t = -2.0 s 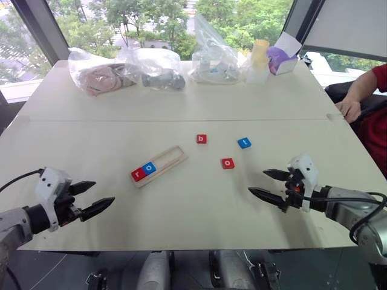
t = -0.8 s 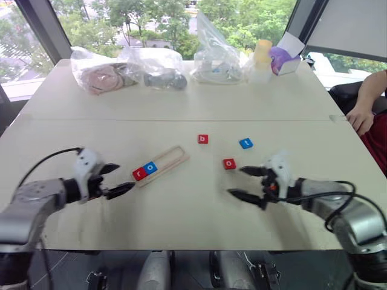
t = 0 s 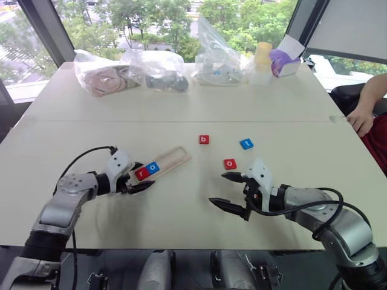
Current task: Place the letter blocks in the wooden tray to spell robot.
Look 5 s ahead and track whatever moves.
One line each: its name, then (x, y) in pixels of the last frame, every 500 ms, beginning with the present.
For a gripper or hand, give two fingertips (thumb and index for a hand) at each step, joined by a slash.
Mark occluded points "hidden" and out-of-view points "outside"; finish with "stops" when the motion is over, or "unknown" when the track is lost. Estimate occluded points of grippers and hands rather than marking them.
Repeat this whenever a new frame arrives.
wooden tray: (162, 166) (168, 175) (182, 172) (180, 173) (179, 173) (179, 173) (178, 173) (179, 174) (180, 173) (181, 173) (177, 174)
red letter r block: (142, 174) (146, 177) (161, 170) (158, 171) (157, 171) (158, 171) (157, 171) (158, 172) (158, 171) (160, 170) (155, 172)
blue letter o block: (152, 168) (159, 175) (173, 170) (171, 171) (169, 171) (169, 171) (169, 170) (169, 171) (170, 171) (172, 170) (167, 171)
red letter b block: (204, 140) (204, 140) (201, 139) (198, 139) (202, 140) (216, 144) (246, 153) (261, 173) (262, 175) (264, 175) (251, 172)
red letter o block: (230, 164) (230, 164) (227, 164) (225, 163) hidden hidden (223, 163) (223, 163) (224, 163) (226, 163) (221, 162)
blue letter t block: (247, 144) (247, 144) (244, 143) (240, 142) (239, 141) hidden (239, 142) (239, 142) (240, 142) (242, 143) (237, 141)
left gripper: (144, 164)/(155, 181) (152, 167)/(156, 190) (167, 161)/(167, 183) (150, 155)/(155, 178) (138, 146)/(150, 170) (159, 152)/(170, 177) (183, 161)/(192, 189) (189, 164)/(195, 192) (171, 158)/(176, 188) (148, 158)/(152, 187) (131, 161)/(137, 188)
right gripper: (221, 175)/(209, 199) (236, 170)/(222, 191) (246, 161)/(228, 177) (218, 139)/(202, 151) (202, 135)/(193, 148) (217, 139)/(209, 148) (241, 146)/(233, 152) (256, 167)/(247, 169) (276, 164)/(260, 182) (265, 166)/(258, 187) (252, 165)/(247, 177)
human hand: (347, 118)/(352, 130) (347, 118)/(352, 130) (343, 116)/(348, 128) (338, 114)/(343, 125) (337, 113)/(341, 123) (338, 113)/(343, 124) (337, 113)/(342, 124) (337, 114)/(343, 126) (338, 114)/(345, 126) (340, 115)/(347, 128) (334, 112)/(341, 124)

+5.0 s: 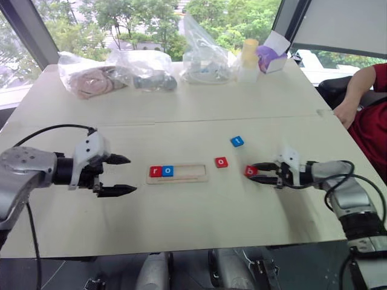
red letter b block: (251, 172) (191, 171) (187, 168) (182, 171) (179, 170) (182, 162) (181, 166) (179, 170) stops
blue letter t block: (237, 141) (245, 143) (242, 142) hidden hidden hidden hidden hidden (243, 143) stops
left gripper: (131, 161)/(137, 188) (125, 167)/(135, 192) (127, 168)/(138, 193) (129, 168)/(141, 193) (130, 168)/(142, 192) (131, 166)/(143, 190) (133, 166)/(144, 190) (134, 166)/(145, 190) (135, 166)/(146, 190) (135, 166)/(146, 190) (152, 157)/(162, 182)
right gripper: (252, 165)/(247, 177) (190, 164)/(189, 178) (186, 161)/(184, 174) (180, 165)/(179, 177) (178, 163)/(176, 176) (182, 155)/(179, 168) (180, 160)/(177, 172) (178, 164)/(175, 176) (177, 165)/(174, 180) (178, 161)/(174, 185) (201, 154)/(190, 173)
human hand: (334, 112)/(341, 124) (344, 116)/(351, 129) (342, 115)/(349, 128) (342, 115)/(349, 128) stops

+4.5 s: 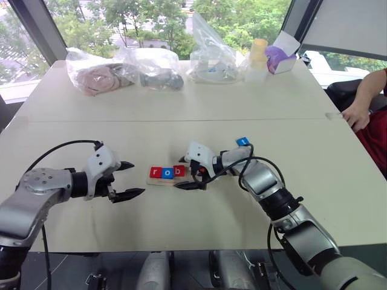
red letter o block: hidden hidden hidden (228, 164) (238, 166) (248, 168) (255, 170) (255, 170) (245, 166) (221, 162) (200, 167)
left gripper: (135, 166)/(146, 190) (152, 157)/(162, 182) (168, 149)/(179, 174) (182, 144)/(192, 169) (187, 146)/(196, 173) (192, 149)/(200, 176) (185, 150)/(191, 178) (161, 153)/(167, 182) (149, 155)/(157, 182) (140, 160)/(148, 187) (139, 163)/(147, 190)
right gripper: (178, 161)/(174, 185) (201, 154)/(190, 173) (224, 148)/(207, 160) (239, 149)/(220, 157) (244, 154)/(226, 161) (250, 160)/(233, 165) (257, 159)/(243, 166) (254, 158)/(250, 179) (240, 159)/(238, 175) (217, 156)/(215, 169) (195, 160)/(194, 173)
human hand: (342, 114)/(347, 126) (341, 114)/(347, 126) (341, 114)/(346, 125) (340, 114)/(346, 125) outside outside outside outside outside outside (379, 126)/(385, 134)

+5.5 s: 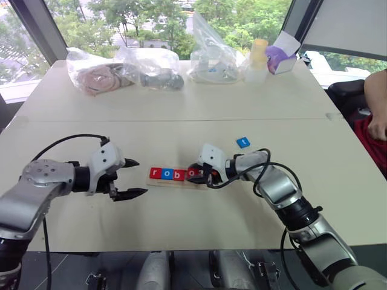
blue letter t block: (243, 143) (243, 143) (243, 143) (243, 143) (242, 143) (238, 143) (252, 160) (254, 167) (254, 167) (253, 167) (217, 163)
left gripper: (140, 164)/(148, 190) (140, 162)/(149, 188) (151, 154)/(161, 180) (170, 141)/(181, 166) (184, 131)/(197, 155) (186, 133)/(198, 156) (197, 149)/(206, 175) (185, 145)/(192, 171) (161, 149)/(166, 177) (154, 148)/(158, 175) (147, 159)/(153, 185)
right gripper: (189, 167)/(186, 179) (185, 167)/(182, 180) (201, 158)/(196, 169) (230, 143)/(221, 150) (246, 136)/(234, 142) (240, 137)/(232, 144) (251, 159)/(243, 166) (265, 145)/(247, 148) (264, 152)/(251, 169) (250, 160)/(246, 172) (214, 156)/(210, 169)
human hand: (368, 129)/(374, 140) (357, 131)/(368, 146) outside outside outside outside outside outside outside outside outside

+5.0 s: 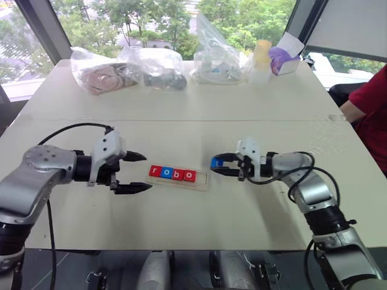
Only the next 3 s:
red letter o block: (190, 176) (188, 176) (186, 175) (185, 175) (184, 175) stops
blue letter t block: (217, 163) (204, 176) (198, 176) (197, 177) (196, 177) (195, 177) (193, 178)
right gripper: (214, 156)/(210, 169) (201, 170)/(199, 183) (195, 170)/(193, 182) (196, 159)/(190, 181) (202, 155)/(191, 180) (206, 157)/(195, 180) (210, 159)/(198, 181)

